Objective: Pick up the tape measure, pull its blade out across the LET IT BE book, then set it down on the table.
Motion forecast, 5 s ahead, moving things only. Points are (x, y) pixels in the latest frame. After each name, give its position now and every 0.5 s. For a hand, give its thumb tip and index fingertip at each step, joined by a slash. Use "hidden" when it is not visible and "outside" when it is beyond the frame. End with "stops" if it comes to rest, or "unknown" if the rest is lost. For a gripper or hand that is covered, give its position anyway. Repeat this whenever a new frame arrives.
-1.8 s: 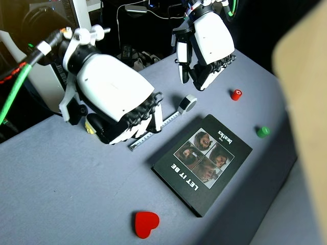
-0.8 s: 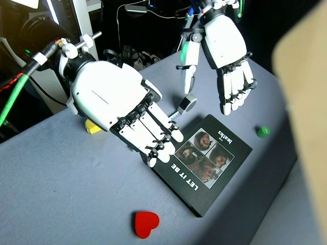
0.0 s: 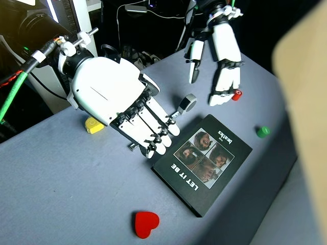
grey and white tape measure: (188, 104) (188, 104) (188, 104) (187, 104) (187, 104) (185, 102) (184, 101) (187, 99) (205, 98) (224, 97) (236, 100)
left robot hand: (157, 93)/(178, 134) (155, 96)/(174, 135) (154, 96)/(173, 135) (154, 97)/(173, 136) (154, 97)/(172, 136) (153, 96)/(172, 135) (153, 95)/(172, 134) (157, 98)/(176, 134) (180, 112)/(198, 137) (202, 126)/(220, 141) (202, 134)/(214, 144)
right robot hand: (192, 83)/(212, 105) (184, 86)/(200, 107) (182, 89)/(197, 110) (181, 92)/(195, 112) (180, 94)/(193, 113) (180, 94)/(190, 111) (180, 95)/(188, 110) (183, 95)/(189, 109) (200, 94)/(207, 110) (217, 94)/(225, 111) (227, 97)/(240, 111)

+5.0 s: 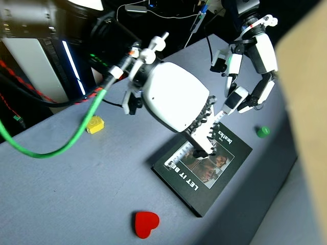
grey and white tape measure: (236, 100) (236, 100) (230, 100) (231, 100) (231, 101) (230, 101) (230, 101) stops
left robot hand: (202, 134)/(214, 144) (208, 142)/(222, 151) (205, 152)/(219, 161) (194, 160)/(208, 168) (190, 164)/(204, 174) (190, 164)/(204, 174) (189, 164)/(204, 174) (188, 164)/(201, 172) (182, 165)/(190, 169) (172, 172)/(179, 176) (164, 182)/(170, 186)
right robot hand: (227, 97)/(240, 111) (227, 97)/(240, 112) (222, 97)/(235, 112) (222, 97)/(235, 112) (222, 97)/(235, 112) (222, 97)/(234, 112) (221, 97)/(234, 112) (221, 97)/(234, 112) (220, 98)/(233, 112) stops

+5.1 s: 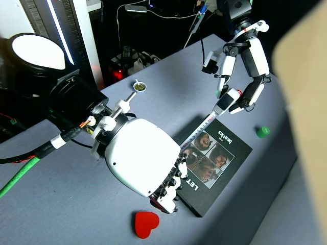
grey and white tape measure: (227, 101) (228, 101) (228, 101) (228, 101) (229, 101) (230, 101) (237, 101) (247, 103) (248, 105) (247, 105) (241, 105)
left robot hand: (162, 184)/(169, 188) (155, 202)/(161, 207) (140, 226)/(146, 231) (128, 241)/(135, 244) (130, 237)/(139, 244) (131, 218)/(151, 232) (144, 180)/(173, 208) (162, 123)/(200, 167) (153, 97)/(194, 139) (136, 95)/(172, 132) (128, 93)/(162, 126)
right robot hand: (219, 98)/(231, 113) (220, 98)/(232, 113) (220, 98)/(232, 113) (219, 98)/(232, 113) (220, 97)/(234, 113) (221, 97)/(234, 112) (228, 97)/(241, 112) (237, 98)/(252, 113) (239, 100)/(252, 114) (239, 101)/(251, 115) (233, 101)/(245, 115)

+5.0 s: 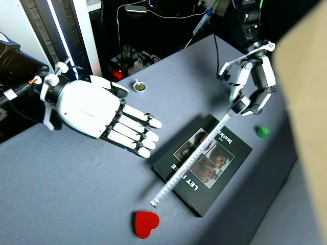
grey and white tape measure: (240, 105) (247, 106) (251, 105) (254, 105) (254, 104) (254, 104) (251, 103) (247, 103) (229, 95) (210, 89) (203, 90)
right robot hand: (231, 101)/(243, 115) (239, 102)/(251, 115) (242, 101)/(255, 114) (244, 101)/(258, 113) (246, 101)/(258, 113) (245, 100)/(258, 113) (243, 100)/(255, 112) (239, 99)/(251, 111) (223, 90)/(232, 104) (205, 85)/(213, 99) (199, 86)/(206, 99)

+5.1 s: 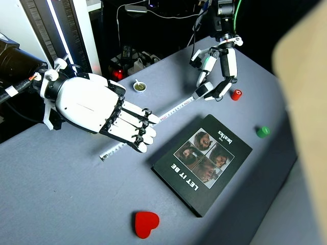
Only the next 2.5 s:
grey and white tape measure: (203, 90) (203, 93) (199, 97) stops
left robot hand: (125, 92)/(159, 121) (125, 92)/(158, 121) (125, 92)/(158, 122) (126, 92)/(158, 122) (119, 106)/(134, 123) (115, 111)/(123, 123)
right robot hand: (198, 86)/(205, 99) (199, 87)/(206, 102) (204, 85)/(215, 105) (229, 92)/(257, 117) (205, 102)/(227, 114) (175, 98)/(192, 105)

